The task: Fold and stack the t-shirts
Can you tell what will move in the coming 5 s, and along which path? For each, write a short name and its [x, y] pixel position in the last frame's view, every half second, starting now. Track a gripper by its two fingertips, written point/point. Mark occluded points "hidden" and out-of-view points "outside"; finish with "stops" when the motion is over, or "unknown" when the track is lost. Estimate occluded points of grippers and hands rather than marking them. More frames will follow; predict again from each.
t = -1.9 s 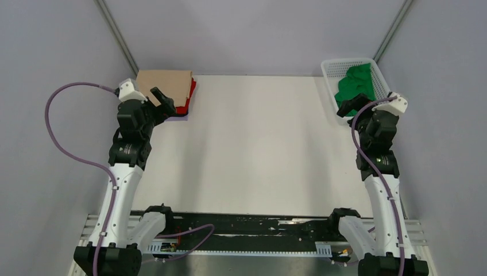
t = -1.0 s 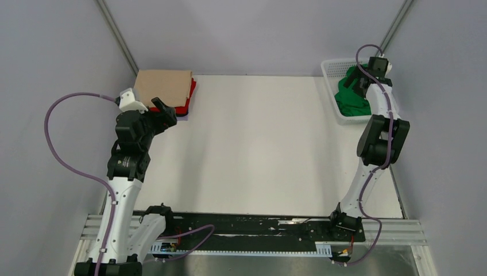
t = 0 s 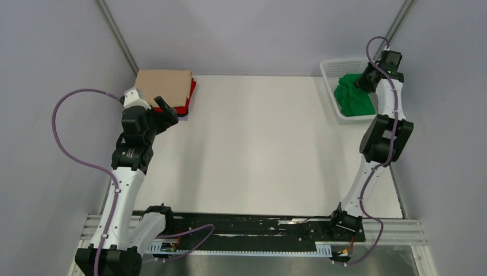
green t-shirt: [355, 95] [322, 63] [252, 127] [252, 144] stops
robot's left gripper: [153, 120]/[173, 110] [163, 131]/[182, 121] [168, 135]/[186, 125] [192, 140]/[208, 132] [211, 139]/[226, 132] [220, 139]/[234, 134] [224, 141]/[238, 137] [223, 139]/[238, 136] [220, 138]/[236, 136] [229, 141]/[241, 141] [234, 139]/[237, 139]
robot's right gripper: [357, 85]/[359, 86] [321, 50]/[322, 50] [269, 133]/[286, 124] [288, 129]/[309, 128] [292, 136]/[313, 137] [290, 137]/[311, 138] [289, 139]/[310, 140] stops

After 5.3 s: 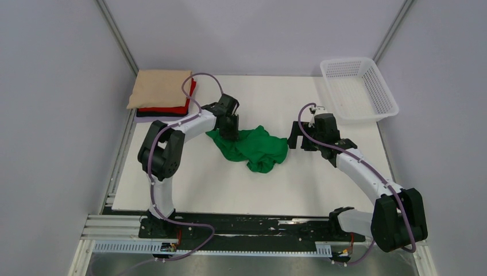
green t-shirt: [252, 148] [253, 148] [253, 147] [252, 144] [251, 120] [246, 114] [261, 134] [264, 143] [262, 149] [262, 149] [262, 139]
robot's left gripper: [235, 140]/[239, 140] [241, 141]/[241, 141] [234, 122]/[234, 122] [231, 123]/[231, 123] [209, 67]/[209, 67] [185, 58]/[185, 58] [214, 38]/[214, 38] [216, 91]/[235, 95] [220, 121]/[239, 122] [216, 159]/[234, 156] [213, 131]/[229, 124]
robot's right gripper: [288, 142]/[309, 143] [281, 143]/[299, 146] [280, 140]/[296, 143] [278, 147]/[278, 147] [295, 83]/[295, 82] [319, 86]/[319, 85] [308, 60]/[309, 60] [291, 100]/[310, 106] [289, 127]/[307, 134] [287, 151]/[304, 159] [290, 131]/[307, 141]

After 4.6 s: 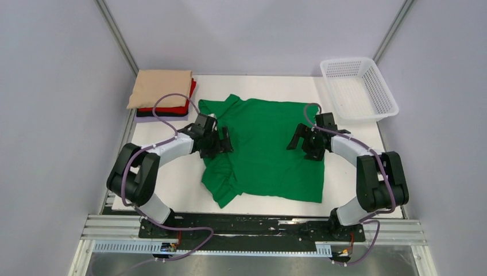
green t-shirt: [262, 149] [262, 136] [263, 124] [263, 124] [263, 124] [263, 124] [261, 126] [259, 130] [259, 131] [265, 116] [264, 114]
robot's left gripper: [214, 155]/[232, 150] [214, 126]/[230, 119] [200, 119]/[219, 113] [191, 162]/[211, 157] [203, 163]/[220, 160] [211, 161]/[220, 160] [214, 163]/[214, 163] [205, 179]/[205, 179] [205, 181]/[205, 181] [212, 130]/[212, 130] [177, 72]/[177, 72]
robot's right gripper: [288, 148]/[305, 157] [292, 125]/[308, 135] [303, 111]/[321, 121] [313, 137]/[332, 149] [314, 143]/[333, 155] [315, 145]/[334, 158] [314, 150]/[333, 163] [312, 169]/[327, 180] [316, 171]/[317, 172] [327, 130]/[328, 130] [372, 93]/[372, 93]

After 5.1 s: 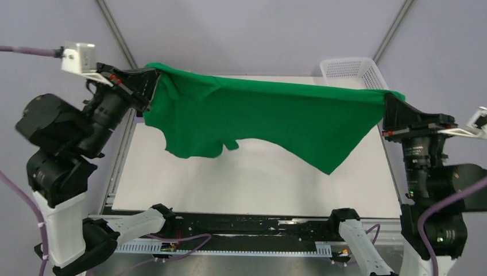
green t-shirt: [263, 116] [261, 141] [259, 164] [256, 169] [256, 168] [256, 168] [256, 166] [256, 164] stops
robot's left gripper: [162, 65]/[162, 65] [146, 68]/[146, 68] [209, 82]/[210, 82] [213, 102]/[231, 103] [220, 124]/[237, 120] [224, 125]/[240, 120] [229, 119]/[244, 113] [236, 108]/[250, 101] [230, 77]/[242, 70] [222, 94]/[236, 87] [218, 103]/[233, 96]
robot's right gripper: [389, 92]/[390, 92] [394, 105]/[395, 105] [337, 111]/[338, 112] [316, 100]/[334, 112] [302, 129]/[319, 140] [300, 137]/[317, 147] stops

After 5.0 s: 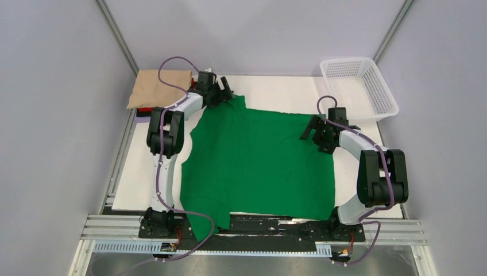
green t-shirt: [256, 162] [253, 159] [253, 159] [253, 154] [253, 144] [255, 136] stops
robot's left gripper: [218, 103]/[233, 97] [208, 105]/[223, 97] [205, 110]/[222, 103] [206, 141]/[224, 135] [208, 124]/[225, 118] [213, 114]/[229, 108] [203, 121]/[223, 115] [187, 178]/[208, 172] [192, 197]/[207, 192] [199, 198]/[209, 194] [206, 197]/[206, 197]
robot's right gripper: [301, 138]/[318, 149] [306, 136]/[322, 148] [301, 132]/[318, 144] [290, 141]/[308, 150] [296, 127]/[314, 137] [301, 115]/[318, 125] [306, 114]/[325, 125] [305, 125]/[323, 136] [303, 124]/[321, 135] [307, 130]/[325, 141] [310, 138]/[329, 150]

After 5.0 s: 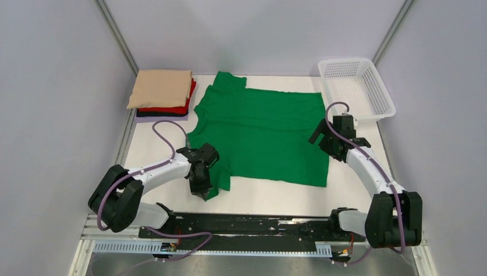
green t-shirt: [256, 134] [256, 137] [257, 137] [258, 137] [258, 134] [259, 126] [259, 122] [259, 120] [259, 120] [259, 121] [257, 139]
robot's left gripper: [206, 198]/[206, 198] [201, 203]/[201, 203] [207, 196]/[207, 196] [215, 183]/[215, 183] [217, 156]/[217, 156] [217, 131]/[217, 131] [209, 124]/[209, 124] [210, 117]/[210, 117] [204, 115]/[220, 106] [206, 139]/[222, 129] [203, 154]/[219, 144]
robot's right gripper: [310, 140]/[329, 152] [312, 165]/[330, 181] [314, 178]/[327, 193] [320, 181]/[321, 183] [318, 172]/[318, 172] [317, 153]/[318, 153] [319, 140]/[319, 141] [318, 134]/[319, 135] [306, 118]/[323, 131] [289, 129]/[306, 139] [293, 148]/[309, 159]

